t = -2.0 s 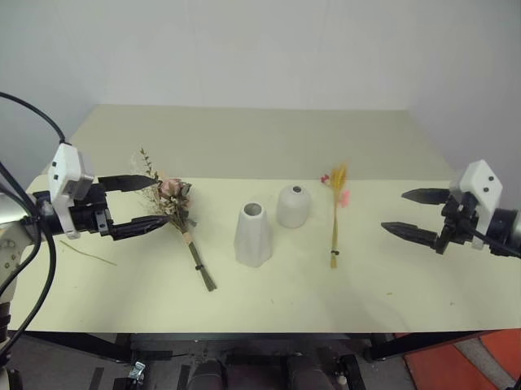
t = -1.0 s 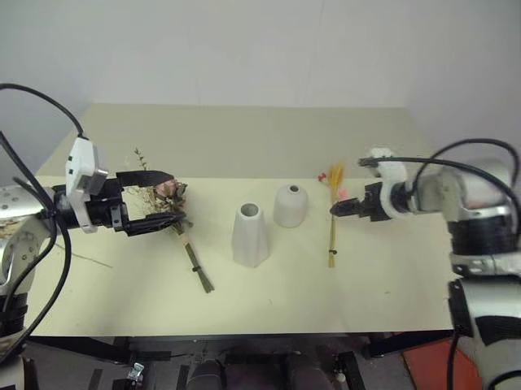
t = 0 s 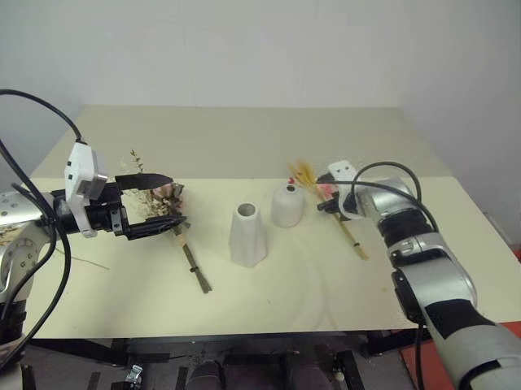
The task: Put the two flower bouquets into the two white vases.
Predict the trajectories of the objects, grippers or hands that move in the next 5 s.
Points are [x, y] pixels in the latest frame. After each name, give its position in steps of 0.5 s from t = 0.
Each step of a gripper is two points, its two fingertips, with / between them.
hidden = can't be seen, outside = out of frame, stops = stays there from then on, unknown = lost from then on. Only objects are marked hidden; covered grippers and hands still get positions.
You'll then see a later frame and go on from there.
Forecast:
yellow wheat bouquet with small flowers: [325, 203] [323, 160] [311, 112] [299, 73] [296, 77] [297, 85] [296, 93] [287, 92] [291, 102] [291, 107] [281, 122]
right gripper: [324, 203]/[317, 207] [319, 171]/[313, 174] [305, 134]/[300, 135] [292, 105]/[287, 103] [291, 107]/[286, 106] [292, 113]/[287, 112] [291, 123]/[286, 122] [283, 121]/[278, 119] [289, 130]/[283, 129] [289, 134]/[283, 132] [306, 152]/[282, 157]

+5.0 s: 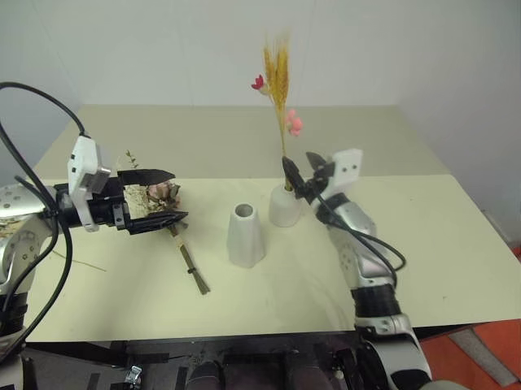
yellow wheat bouquet with small flowers: [281, 122] [284, 122] [287, 122] [296, 122] stops
dried pink rose bouquet: [164, 213] [166, 213] [169, 211] [183, 207] [161, 92] [204, 54] [252, 63] [258, 73] [260, 74] [259, 69] [255, 67]
left gripper: [176, 176]/[189, 214] [154, 202]/[173, 228] [184, 237]/[196, 247] [185, 233]/[189, 238] [179, 141]/[180, 145] [230, 92]/[233, 96] [271, 117]/[274, 122] [275, 126]/[278, 131] [277, 124]/[280, 129] [276, 120]/[279, 125] [271, 117]/[274, 122]
right gripper: [306, 152]/[282, 157] [352, 165]/[331, 188] [350, 169]/[335, 198] [348, 171]/[332, 202] [346, 170]/[330, 202] [348, 174]/[331, 204] [355, 176]/[335, 207] [357, 175]/[337, 205] [357, 174]/[335, 205] [356, 173]/[334, 204] [353, 171]/[331, 202]

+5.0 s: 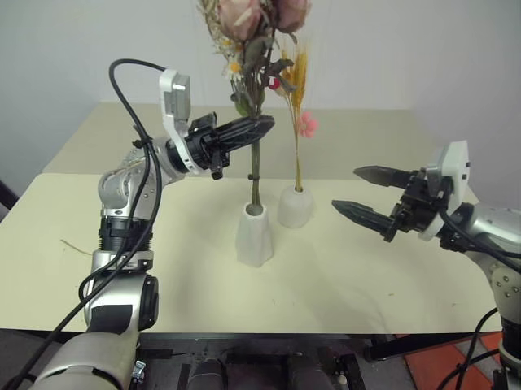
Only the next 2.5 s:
dried pink rose bouquet: [255, 67] [258, 80] [262, 93] [259, 114] [249, 148] [250, 148]
left gripper: [271, 117]/[274, 122] [273, 132]/[276, 137] [275, 145]/[279, 150] [269, 162]/[275, 170] [229, 178]/[245, 201] [176, 186]/[187, 217]

